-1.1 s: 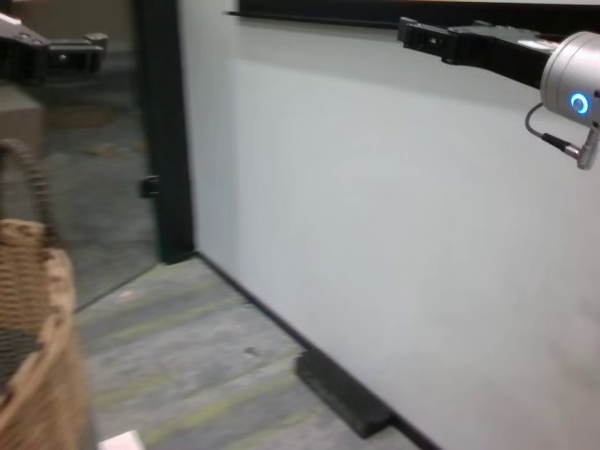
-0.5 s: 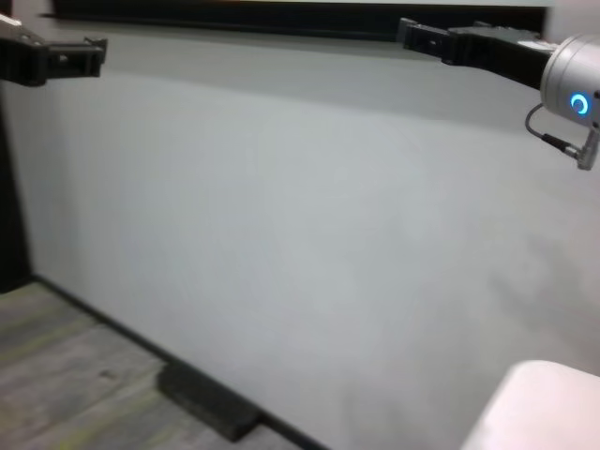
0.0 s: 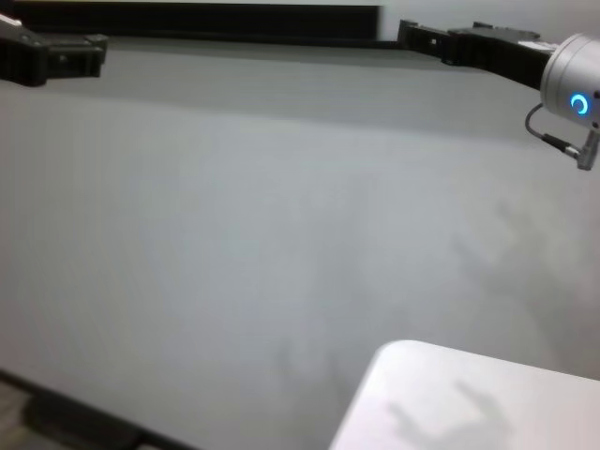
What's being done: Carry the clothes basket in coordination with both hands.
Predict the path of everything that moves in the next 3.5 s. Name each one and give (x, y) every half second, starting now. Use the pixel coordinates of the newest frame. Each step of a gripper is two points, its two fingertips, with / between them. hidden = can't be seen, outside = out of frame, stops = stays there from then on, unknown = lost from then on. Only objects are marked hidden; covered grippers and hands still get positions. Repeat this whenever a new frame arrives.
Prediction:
robot's left gripper: outside/(98, 17) outside/(98, 17) outside/(99, 17) outside/(99, 17) outside/(99, 17) (27, 17)/(112, 54) (48, 137)/(122, 173) (27, 206)/(97, 243)
robot's right gripper: (399, 26)/(463, 29) (399, 26)/(463, 29) (399, 26)/(463, 29) (399, 26)/(463, 29) (399, 26)/(463, 29) (426, 59)/(491, 57) (502, 162)/(571, 142) (557, 243)/outside

